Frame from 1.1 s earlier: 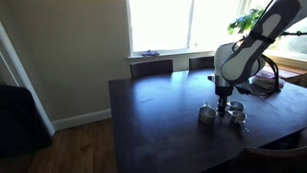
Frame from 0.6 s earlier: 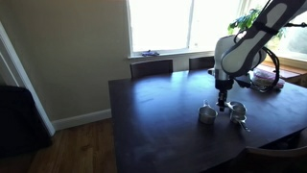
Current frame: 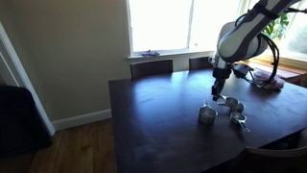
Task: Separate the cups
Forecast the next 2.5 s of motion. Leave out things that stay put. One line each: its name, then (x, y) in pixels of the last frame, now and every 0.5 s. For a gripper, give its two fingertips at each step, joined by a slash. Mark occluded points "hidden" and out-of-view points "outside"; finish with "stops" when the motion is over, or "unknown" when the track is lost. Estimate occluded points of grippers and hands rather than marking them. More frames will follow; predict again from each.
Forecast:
small metal measuring cup: (230, 102) (224, 105) (219, 107) (215, 109) stops
gripper: (217, 98)/(215, 101) (214, 95)/(211, 96) (212, 100)/(209, 101) (207, 104)/(203, 104) (210, 101)/(201, 102) (215, 92)/(205, 94)

